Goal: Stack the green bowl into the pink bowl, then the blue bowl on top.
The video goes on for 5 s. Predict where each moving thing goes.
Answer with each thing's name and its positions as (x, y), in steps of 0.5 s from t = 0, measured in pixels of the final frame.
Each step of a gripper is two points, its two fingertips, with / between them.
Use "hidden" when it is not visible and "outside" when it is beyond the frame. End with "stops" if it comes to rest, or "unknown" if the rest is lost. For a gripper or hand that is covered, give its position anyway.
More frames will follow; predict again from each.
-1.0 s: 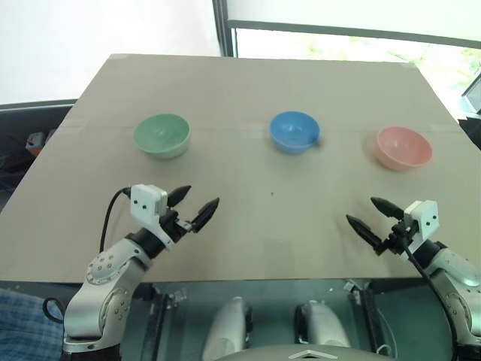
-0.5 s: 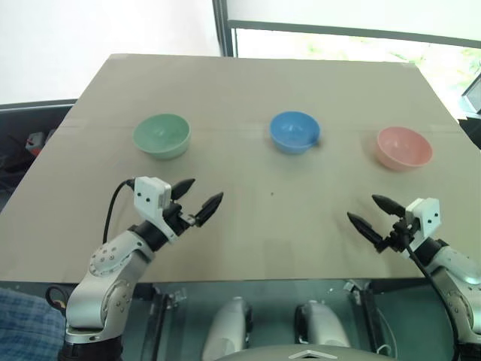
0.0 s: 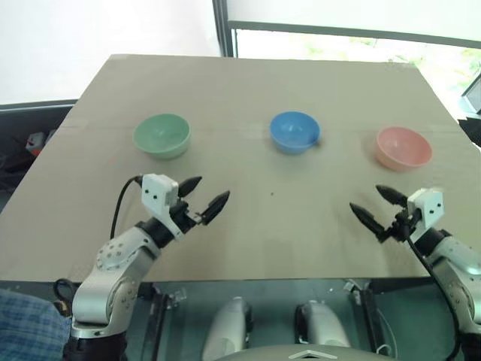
pink bowl: (404, 148) (404, 148) (404, 148) (401, 145) (364, 154) (289, 176) (279, 184) stops
green bowl: (162, 136) (162, 136) (162, 136) (162, 136) (162, 136) (162, 136) (162, 136) (162, 136) (162, 136) (159, 135) (174, 129)
left gripper: (202, 177)/(230, 190) (237, 179)/(257, 205) (260, 179)/(275, 214) (258, 172)/(274, 206) (237, 167)/(255, 199) (201, 168)/(220, 195) (201, 164)/(220, 190) (179, 139)/(203, 162) (168, 136)/(191, 157) (174, 147)/(185, 157) (186, 140)/(197, 147)
right gripper: (376, 186)/(349, 203) (392, 163)/(370, 177) (391, 160)/(378, 171) (386, 159)/(382, 165) (354, 171)/(349, 176) (288, 195)/(278, 202) (285, 181)/(273, 209) (314, 140)/(299, 170) (350, 125)/(331, 155) (367, 126)/(346, 157) (370, 127)/(349, 158)

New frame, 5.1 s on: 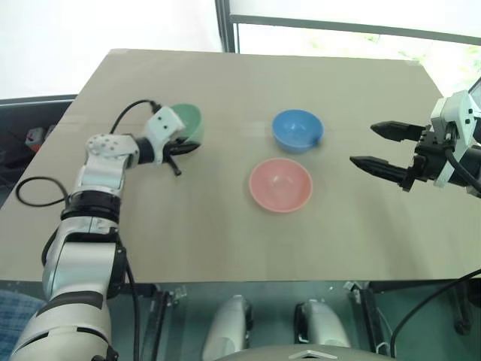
green bowl: (178, 127) (290, 150) (287, 166) (278, 178) (275, 182) stops
blue bowl: (295, 132) (295, 132) (295, 132) (295, 132) (293, 132) (290, 130) (294, 120) (279, 94) (279, 125) (279, 156) (280, 180)
left gripper: (189, 138)/(201, 144) (280, 174)/(284, 187) (260, 164)/(267, 178) (230, 141)/(241, 159) (202, 147)/(217, 166) (195, 151)/(212, 170) (192, 147)/(210, 166) (199, 139)/(215, 159) (203, 154)/(218, 173) (207, 169)/(222, 187) (208, 180)/(224, 197)
right gripper: (371, 127)/(349, 158) (364, 129)/(344, 160) (354, 128)/(335, 158) (341, 125)/(322, 154) (305, 125)/(290, 151) (281, 136)/(268, 150) (282, 135)/(276, 142) (278, 114)/(265, 125) (309, 140)/(296, 155) (340, 166)/(328, 184) (374, 193)/(362, 214)

